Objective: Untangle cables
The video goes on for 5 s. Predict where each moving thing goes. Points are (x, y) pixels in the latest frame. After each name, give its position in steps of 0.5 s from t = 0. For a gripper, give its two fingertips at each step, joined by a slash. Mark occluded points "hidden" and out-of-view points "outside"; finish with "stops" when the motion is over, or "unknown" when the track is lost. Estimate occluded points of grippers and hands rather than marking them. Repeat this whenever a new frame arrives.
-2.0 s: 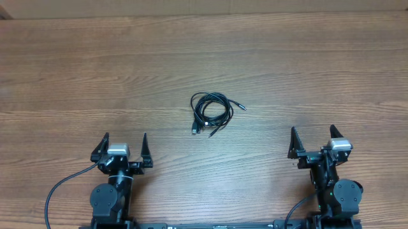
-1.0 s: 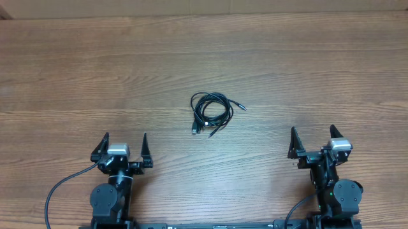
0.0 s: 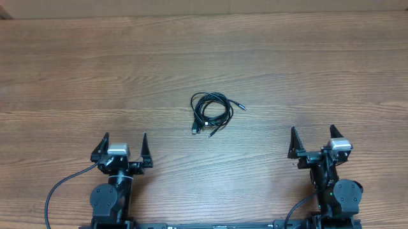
black cable with silver plugs: (216, 110) (216, 110) (216, 110) (216, 110) (216, 110) (216, 110) (216, 110) (217, 112) (220, 110) (238, 94) (241, 101)
black cable with large USB plug: (212, 111) (212, 111) (212, 111) (212, 111) (212, 111) (212, 111) (212, 111) (214, 113) (217, 111) (235, 95) (239, 102)
thin black cable with black plugs: (212, 112) (212, 112) (212, 112) (212, 112) (212, 112) (212, 112) (212, 112) (214, 114) (217, 112) (237, 98) (240, 105)
robot's left gripper: (109, 134)/(144, 135) (109, 138)/(144, 138) (111, 137)/(145, 137) (122, 145)/(155, 141) (134, 97)/(163, 92) (167, 82)/(197, 84) (187, 98)/(207, 101) (198, 106)/(203, 107) (207, 100)/(207, 100) (221, 88)/(221, 88) (227, 93)/(227, 93)
robot's right gripper: (295, 128)/(330, 126) (299, 130)/(332, 131) (301, 126)/(333, 132) (303, 118)/(337, 127) (298, 110)/(331, 119) (298, 111)/(330, 119) (298, 111)/(330, 119) (298, 111)/(330, 119) (291, 108)/(321, 114) (261, 97)/(283, 99) (259, 98)/(262, 99)

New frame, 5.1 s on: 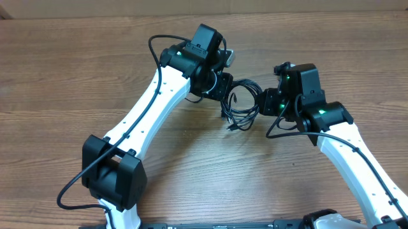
black cable with silver plugs: (242, 102) (227, 109) (190, 107) (231, 110) (238, 106) (238, 83) (245, 94) (250, 99) (248, 105) (244, 108) (241, 107)
black cable with large USB plug: (240, 104) (225, 110) (189, 108) (230, 108) (237, 101) (239, 76) (242, 89) (243, 97) (242, 106) (239, 111) (236, 109)
thin black cable with black plugs: (240, 106) (226, 112) (189, 107) (232, 98) (242, 81) (248, 48) (236, 64) (226, 81) (230, 107) (234, 121) (232, 120)
robot's left gripper: (227, 94)/(227, 94) (218, 103)/(218, 103) (197, 95)/(197, 95) (222, 86)/(222, 86) (236, 72)/(236, 72) (242, 43)/(242, 43) (239, 47)/(239, 47) (208, 72)/(208, 72) (197, 75)/(218, 78) (209, 84)/(231, 93) (234, 92)/(241, 97)
robot's right gripper: (261, 98)/(261, 98) (269, 101)/(269, 101) (289, 84)/(299, 86) (265, 96)/(282, 100) (248, 100)/(266, 103) (247, 96)/(264, 100) (262, 91)/(262, 91) (266, 87)/(266, 87) (259, 92)/(259, 92) (253, 93)/(253, 93) (252, 93)/(252, 93)

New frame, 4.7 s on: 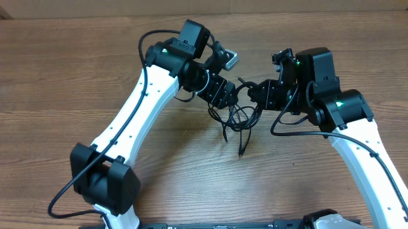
black cable with silver plugs: (242, 109) (240, 105) (232, 87) (227, 82) (225, 85) (230, 90) (231, 94) (230, 93) (232, 94) (234, 109) (235, 123)
black cable with large USB plug: (237, 112) (236, 107) (229, 88) (224, 83) (221, 85) (226, 90) (226, 94) (221, 94) (214, 92) (210, 103) (210, 114)
thin black cable with black plugs: (233, 122) (231, 119) (217, 107) (210, 104) (207, 109) (212, 115) (213, 120) (215, 119) (218, 116) (225, 120) (232, 126)
robot's left gripper: (220, 91)/(237, 101) (235, 94)/(235, 94) (214, 72)/(214, 72) (199, 69)/(199, 69) (213, 77)/(213, 77) (221, 82)/(221, 82) (215, 78)/(215, 78) (198, 74)/(198, 74) (174, 79)/(174, 79) (172, 69)/(172, 69) (143, 76)/(160, 74)
robot's right gripper: (252, 93)/(252, 93) (253, 96)/(255, 97) (277, 103)/(287, 104) (245, 99)/(257, 99) (239, 93)/(252, 92) (242, 91)/(251, 90) (248, 100)/(248, 100) (242, 100)/(242, 100) (267, 97)/(267, 97) (274, 96)/(276, 96) (279, 93)/(279, 93)

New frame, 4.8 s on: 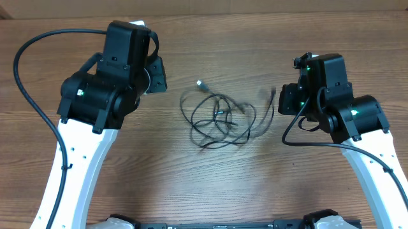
black cable with silver plugs: (233, 123) (238, 124) (243, 125) (246, 126) (246, 127) (245, 123) (238, 65) hidden hidden (388, 107) (356, 113)
black cable with large USB plug: (209, 114) (212, 114) (214, 114) (215, 113) (215, 113) (215, 113) (212, 110) (214, 111) stops
thin black cable with black plugs: (231, 126) (234, 127) (238, 128) (240, 128) (240, 128) (240, 127) (240, 118) (244, 122) (248, 126) (251, 128) (251, 128)
robot's left gripper: (144, 71)/(158, 69) (156, 83)/(181, 82) (156, 102)/(179, 104) (138, 122)/(164, 122) (114, 143)/(146, 136) (121, 144)/(154, 137) (132, 120)/(167, 111) (136, 121)/(171, 111) stops
robot's right gripper: (284, 95)/(284, 95) (276, 99)/(287, 99) (255, 113)/(272, 114) (245, 116)/(260, 120) (240, 119)/(244, 120) (227, 104)/(227, 104) (261, 26)/(261, 26) outside outside outside outside

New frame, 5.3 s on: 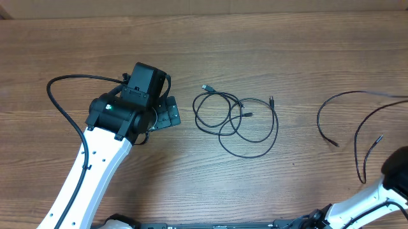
black cable with silver plugs: (366, 124) (357, 128) stops
black cable with large USB plug: (217, 111) (217, 111) (217, 111) (217, 111) (217, 111) (217, 111) (217, 112) (216, 112) (215, 113) (239, 80) (377, 56)
robot's left gripper: (136, 123)/(171, 113) (137, 123)/(172, 114) (127, 123)/(161, 113) (119, 126)/(153, 114) (119, 127)/(153, 115) stops
robot's right gripper: outside (404, 85)/outside (344, 65)/(372, 83) (264, 89)/(294, 91) (233, 104)/(254, 100) (233, 109)/(250, 105) (232, 113)/(245, 110) (237, 116)/(242, 115) (240, 118)/(240, 118) (269, 66)/(269, 66) outside

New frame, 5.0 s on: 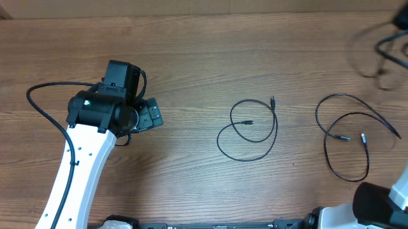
black cable with large USB plug: (377, 56) (384, 120) (382, 123) stops
robot's right gripper: outside (393, 63)/(393, 63) (335, 67)/(350, 76) (271, 82)/(295, 87) (236, 103)/(259, 101) (218, 115)/(238, 111) (221, 114)/(238, 112) (232, 119)/(232, 119) (238, 124)/(238, 124) (331, 68)/(331, 68) (345, 80)/(354, 85)

